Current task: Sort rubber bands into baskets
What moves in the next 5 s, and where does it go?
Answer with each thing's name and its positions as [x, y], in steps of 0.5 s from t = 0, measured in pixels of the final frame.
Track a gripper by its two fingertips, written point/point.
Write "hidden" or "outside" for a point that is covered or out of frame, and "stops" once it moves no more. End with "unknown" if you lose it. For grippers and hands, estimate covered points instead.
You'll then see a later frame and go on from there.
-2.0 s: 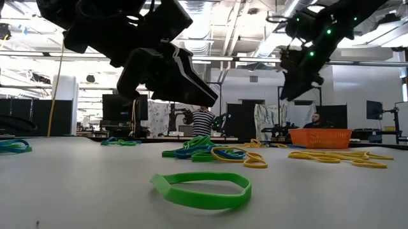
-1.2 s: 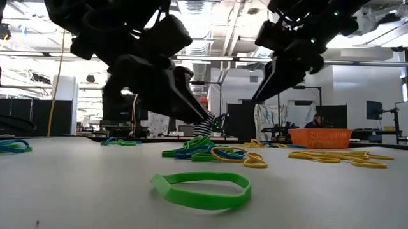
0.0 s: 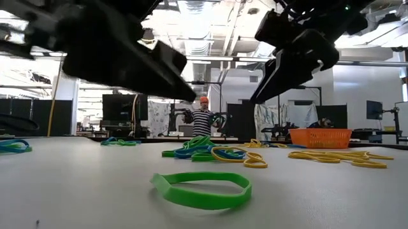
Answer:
green rubber band: [201, 190] [201, 190] [201, 190] [203, 190] [206, 187] [212, 177] [223, 151] [237, 113] [251, 74] [251, 60] [246, 52]
robot's left gripper: [191, 99]/[170, 94] [209, 144]/[183, 151] [190, 174]/[150, 189] [189, 178]/[156, 195] [172, 190]/[165, 193] [191, 178]/[191, 179] [221, 140]/[221, 140] [229, 96]/[229, 96] [236, 66]/[236, 66] [241, 45]/[241, 45] [237, 39]/[237, 39]
robot's right gripper: [258, 100]/[252, 102] [266, 85]/[256, 91] [270, 78]/[259, 84] [266, 73]/[256, 80] [265, 72]/[255, 79] [265, 71]/[255, 78] [271, 49]/[256, 60] [270, 50]/[256, 61] [265, 53]/[253, 62] [260, 58]/[251, 65] [259, 60]/[251, 66]

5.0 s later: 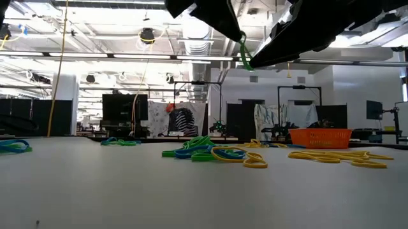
green rubber band: [246, 52] [246, 52] [247, 52] [247, 66] [250, 114] [252, 152] [252, 152] [251, 149] [247, 132] [269, 102] [305, 112]
robot's left gripper: [237, 39]/[237, 39] [236, 40]/[236, 40] [236, 41]/[236, 41] [235, 47]/[235, 50] [216, 64]/[214, 72] [192, 95]/[186, 103] [204, 111]/[200, 120] [207, 112]/[202, 121] [215, 108]/[211, 117] [244, 106]/[243, 111] [273, 88]/[271, 86]
robot's right gripper: [259, 60]/[251, 66] [252, 62]/[250, 63] [249, 63]/[249, 63] [250, 76]/[250, 76] [257, 99]/[257, 99] [265, 116]/[263, 116] [252, 157]/[247, 152] [246, 161]/[246, 161] [249, 126]/[249, 126] [268, 94]/[268, 94] [299, 109]/[299, 109]

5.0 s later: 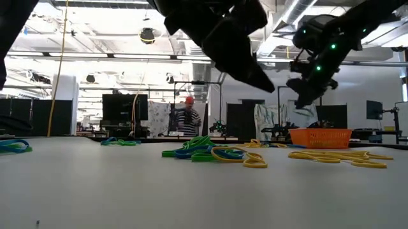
green rubber band: [305, 112] [319, 123] hidden hidden hidden hidden hidden hidden hidden hidden hidden
robot's left gripper: [273, 88]/[271, 86] [271, 90]/[267, 86] [262, 98]/[257, 95] [254, 104]/[254, 103] [232, 70]/[232, 66] [196, 35]/[195, 31] [163, 48]/[162, 43] [131, 88]/[130, 82] [131, 101]/[135, 102] [121, 129]/[126, 131] [114, 139]/[119, 140]
robot's right gripper: [299, 109]/[299, 109] [311, 121]/[313, 121] [309, 125]/[317, 124] [277, 117]/[286, 118] [266, 113]/[272, 114] [262, 110]/[265, 111] [258, 101]/[258, 103] [252, 83]/[251, 89] [251, 78]/[249, 85] stops

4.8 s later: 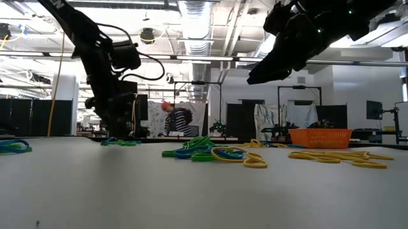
green rubber band: [117, 143] [117, 143] [123, 142] [171, 115] [202, 76] [203, 77] [207, 78] [220, 85] [250, 91] [287, 103] [313, 118]
robot's left gripper: [117, 131]/[123, 132] [113, 147]/[118, 149] [132, 142]/[132, 142] [179, 102]/[179, 102] [206, 61]/[206, 61] [208, 51]/[208, 51] [203, 59]/[203, 59] [205, 63]/[204, 62] [202, 78]/[196, 71] [210, 60]/[201, 52] [208, 55]/[198, 47]
robot's right gripper: [250, 76]/[248, 83] [249, 76]/[248, 83] [249, 76]/[248, 83] [245, 68]/[243, 75] [239, 54]/[236, 61] [214, 61]/[214, 66] [208, 72]/[208, 73] [211, 79]/[211, 79] [239, 86]/[239, 86] [287, 101]/[287, 101] [309, 116]/[310, 116]

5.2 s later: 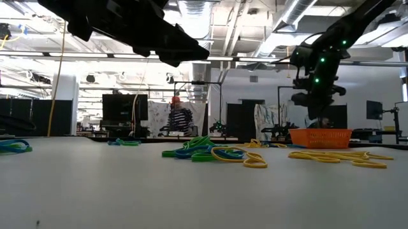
green rubber band: [199, 142] [199, 142] [199, 142] [199, 142] [199, 142] [199, 142] [199, 143] [203, 135] [212, 114] [232, 94] [272, 94]
robot's left gripper: [207, 55]/[197, 47] [207, 55]/[197, 47] [200, 77]/[192, 74] [198, 88]/[195, 86] [194, 116]/[193, 116] [194, 132]/[192, 134] stops
robot's right gripper: [311, 120]/[315, 118] [308, 122]/[318, 119] [278, 117]/[285, 119] [252, 98]/[251, 102] [224, 112]/[220, 116] [205, 137]/[205, 137] [209, 142]/[209, 142] [209, 137]/[209, 137] [212, 105]/[211, 105] [233, 79]/[233, 79] [268, 89]/[268, 89]

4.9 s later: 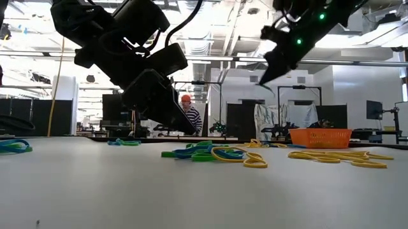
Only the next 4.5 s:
green rubber band: [265, 90] [293, 106] [312, 118] [323, 125] hidden hidden hidden hidden hidden hidden
green rubber band: [200, 146] [200, 146] [200, 146] [200, 146] [200, 146] [200, 146] [200, 146] [194, 148] [190, 148] [190, 145]
robot's right gripper: [261, 84]/[261, 84] [298, 104]/[299, 104] [318, 116]/[322, 114] [305, 118]/[311, 116] [266, 103]/[268, 105] [244, 71]/[241, 76] [217, 118]/[214, 119] [203, 143]/[202, 141] [205, 149]/[204, 148] [202, 147]/[202, 146]

